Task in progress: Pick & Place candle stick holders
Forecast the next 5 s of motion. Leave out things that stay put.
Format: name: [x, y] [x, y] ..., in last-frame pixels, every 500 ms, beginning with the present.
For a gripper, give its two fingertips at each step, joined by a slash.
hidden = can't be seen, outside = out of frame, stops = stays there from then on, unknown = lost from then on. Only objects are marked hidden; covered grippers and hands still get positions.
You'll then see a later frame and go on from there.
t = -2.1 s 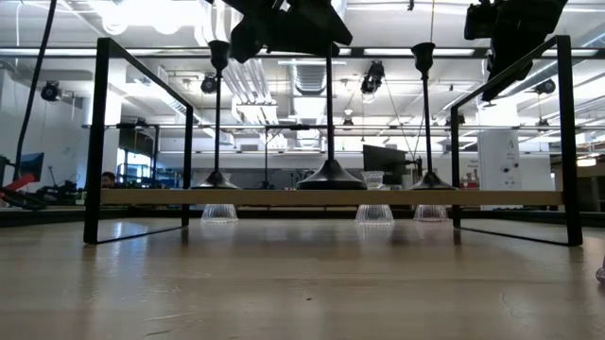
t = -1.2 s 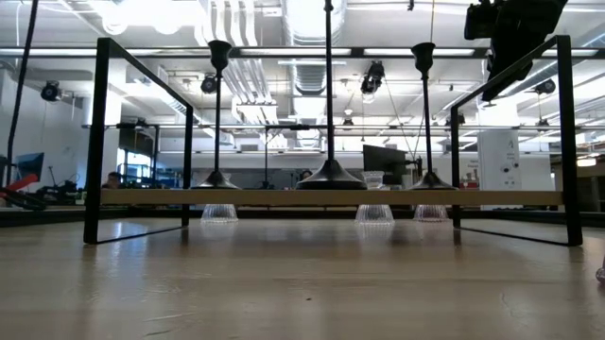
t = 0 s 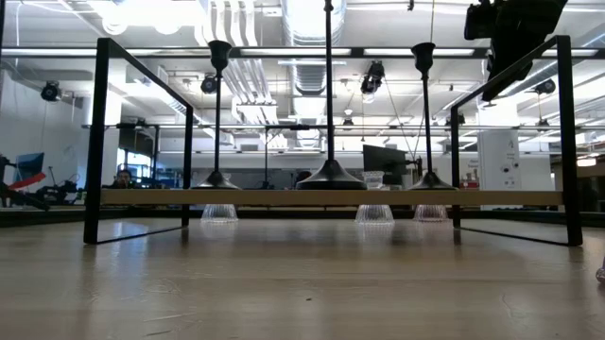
robot's right gripper: [485, 98]/[485, 100] [485, 98]/[485, 100] [485, 98]/[485, 100] [487, 30]/[484, 35] outside outside outside outside [543, 2]/[537, 8] stops

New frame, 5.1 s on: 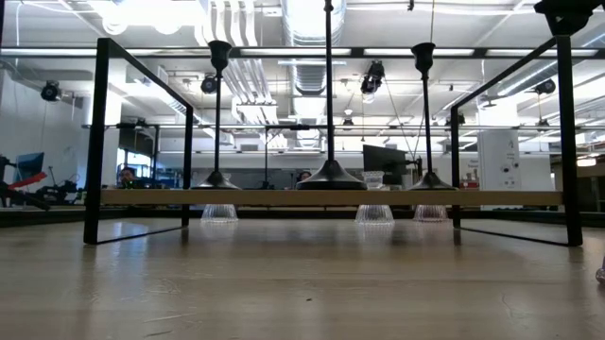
robot's right gripper: [542, 1]/[536, 7] [530, 15]/[526, 20] stops

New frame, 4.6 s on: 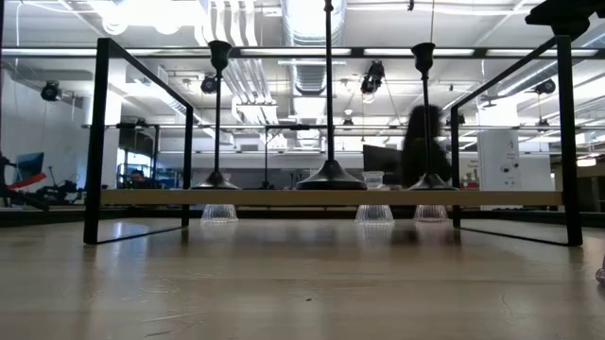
pink ribbed glass candlestick holder: hidden hidden hidden hidden hidden hidden hidden hidden hidden [21, 173] [89, 141]
robot's left gripper: outside outside [47, 38]/outside outside outside outside outside outside outside [64, 133]/[44, 122] [134, 115]/[130, 105]

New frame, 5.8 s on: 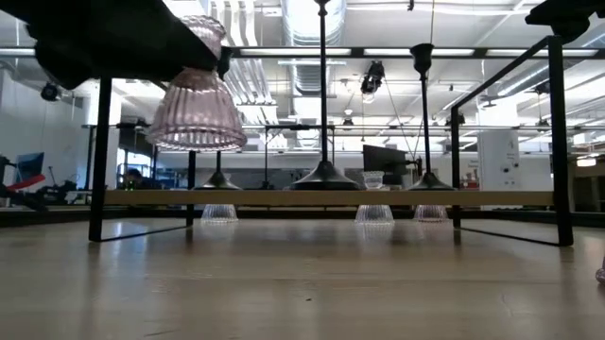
pink ribbed glass candlestick holder: [198, 91] [210, 89] [152, 124] [107, 158] [62, 193] stops
robot's left gripper: [213, 67]/[221, 56] [236, 60]/[244, 48] [150, 99]/[147, 87] [119, 141]/[113, 131] [118, 141]/[100, 123] [56, 100]/[29, 71] [68, 115]/[64, 110] [96, 122]/[100, 123] [109, 123]/[114, 125] [110, 125]/[113, 127] [110, 129]/[111, 130]

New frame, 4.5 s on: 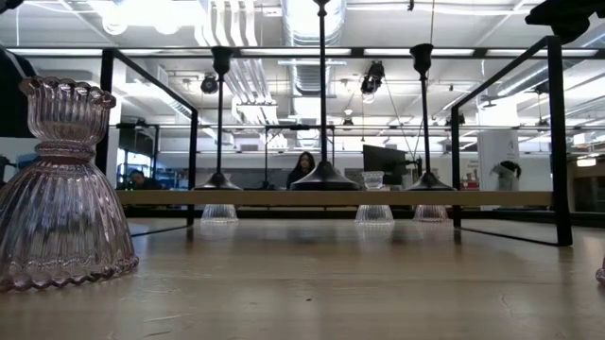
pink ribbed glass candlestick holder: [62, 193] [62, 193] [62, 193] [62, 193] [62, 193] [62, 193] [80, 193] [90, 191] [123, 168] [163, 140] [178, 134]
robot's left gripper: [110, 125]/[113, 127] [110, 129]/[111, 130] [67, 83]/[62, 74] outside outside [100, 62]/[51, 34] [126, 125]/[92, 111] [128, 132]/[123, 130] [168, 56]/[167, 55] [193, 73]/[193, 73] [191, 87]/[191, 88]

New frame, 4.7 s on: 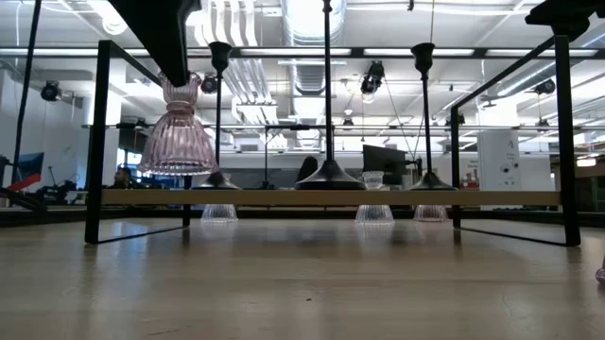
pink ribbed glass candlestick holder: [179, 129] [178, 137] [178, 145] [177, 151] stops
robot's left gripper: [187, 79]/[187, 79] [190, 94]/[190, 94] [191, 95]/[191, 95] [186, 110]/[186, 110] [185, 105]/[184, 103] [186, 104]/[186, 103] [195, 88]/[195, 84] [198, 36]/[199, 25] outside [195, 13]/[204, 5] [209, 82]/[218, 80]

